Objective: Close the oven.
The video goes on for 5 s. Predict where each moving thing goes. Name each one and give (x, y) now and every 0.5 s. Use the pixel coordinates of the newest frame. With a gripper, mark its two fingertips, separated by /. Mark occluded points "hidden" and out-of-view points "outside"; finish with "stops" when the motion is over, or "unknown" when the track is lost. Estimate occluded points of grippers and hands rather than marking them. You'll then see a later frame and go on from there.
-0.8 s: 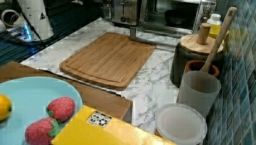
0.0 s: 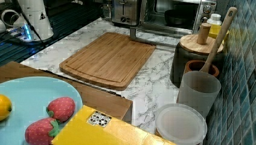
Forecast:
toaster oven glass door: (161, 33) (161, 33) (161, 33) (161, 33) (161, 33) (161, 33) (161, 33) (161, 33) (161, 31) (162, 27) (164, 22)
robot gripper: outside outside outside outside outside outside (148, 39)/(155, 39) (149, 41)/(152, 41) (150, 36)/(152, 37) (152, 30)/(154, 30) (156, 22)/(159, 22)

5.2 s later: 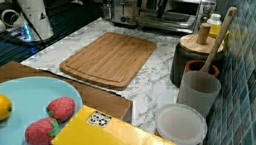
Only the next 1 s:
toaster oven glass door: (165, 20) (166, 18) (169, 14)

